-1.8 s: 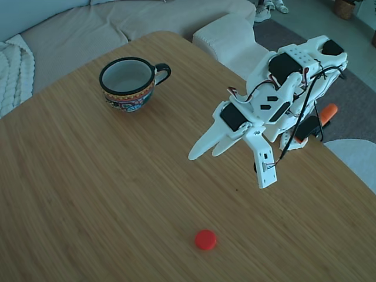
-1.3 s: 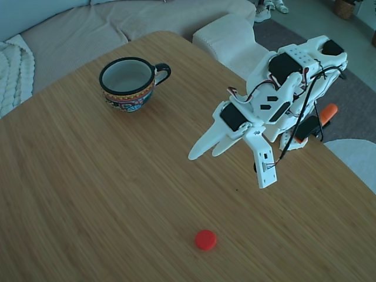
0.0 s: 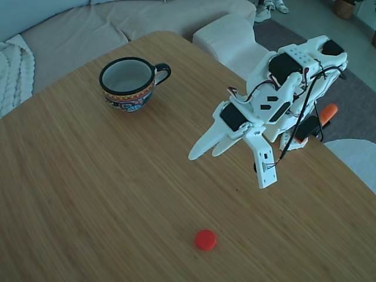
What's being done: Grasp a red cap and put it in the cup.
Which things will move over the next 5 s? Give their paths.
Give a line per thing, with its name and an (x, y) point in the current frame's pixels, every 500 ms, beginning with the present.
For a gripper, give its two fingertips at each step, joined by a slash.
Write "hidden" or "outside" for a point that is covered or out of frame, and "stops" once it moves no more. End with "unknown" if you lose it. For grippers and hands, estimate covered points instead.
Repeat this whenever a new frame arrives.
gripper: (210, 157)/(190, 159) (208, 156)/(189, 157) (222, 146)/(205, 145) (204, 168)/(179, 180) (226, 209)/(208, 234) (226, 220)/(208, 246) (209, 212)/(187, 235) (203, 221)/(182, 244) (202, 217)/(180, 240) (223, 230)/(205, 255) (220, 228)/(202, 253)

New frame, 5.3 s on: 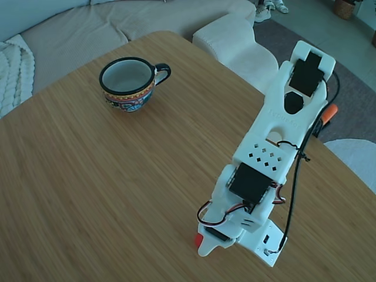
red cap: (206, 240) (206, 240) (206, 240) (206, 240) (206, 240) (206, 240) (198, 232) (184, 217) (169, 202) (139, 148) (112, 93)
gripper: (221, 230)/(203, 255) (217, 229)/(199, 253) (213, 227)/(194, 250) (213, 227)/(195, 251) (213, 228)/(194, 252) (216, 230)/(198, 255) (217, 231)/(208, 243) (212, 228)/(203, 238) (187, 211)/(175, 220) (145, 161)/(129, 164) (117, 88)/(101, 83)

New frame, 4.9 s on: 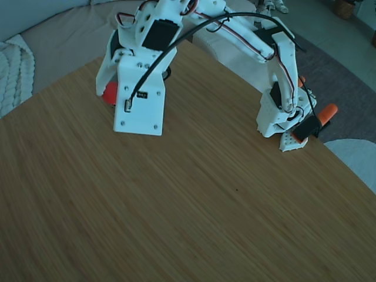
gripper: (119, 100)/(103, 97) (120, 61)/(106, 55) (133, 60)/(121, 55) (139, 68)/(126, 64) (137, 79)/(124, 75) (132, 78)/(119, 74) (131, 78)/(118, 74) (133, 74)/(120, 70) (134, 71)/(122, 67) (134, 70)/(107, 60) (131, 74)/(102, 65)

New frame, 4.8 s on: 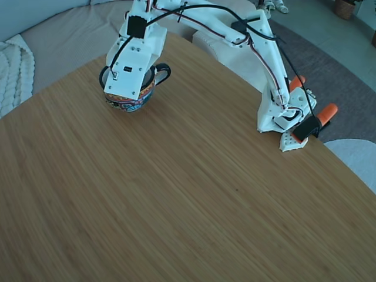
gripper: (135, 74)/(108, 65) (121, 83)/(89, 74) (119, 99)/(85, 93) (131, 110)/(92, 106) (156, 108)/(116, 104) (185, 104)/(148, 99) (228, 128)/(200, 136) (234, 135)/(212, 142) (214, 147)/(189, 151) (217, 163)/(195, 170) (230, 177)/(213, 190)

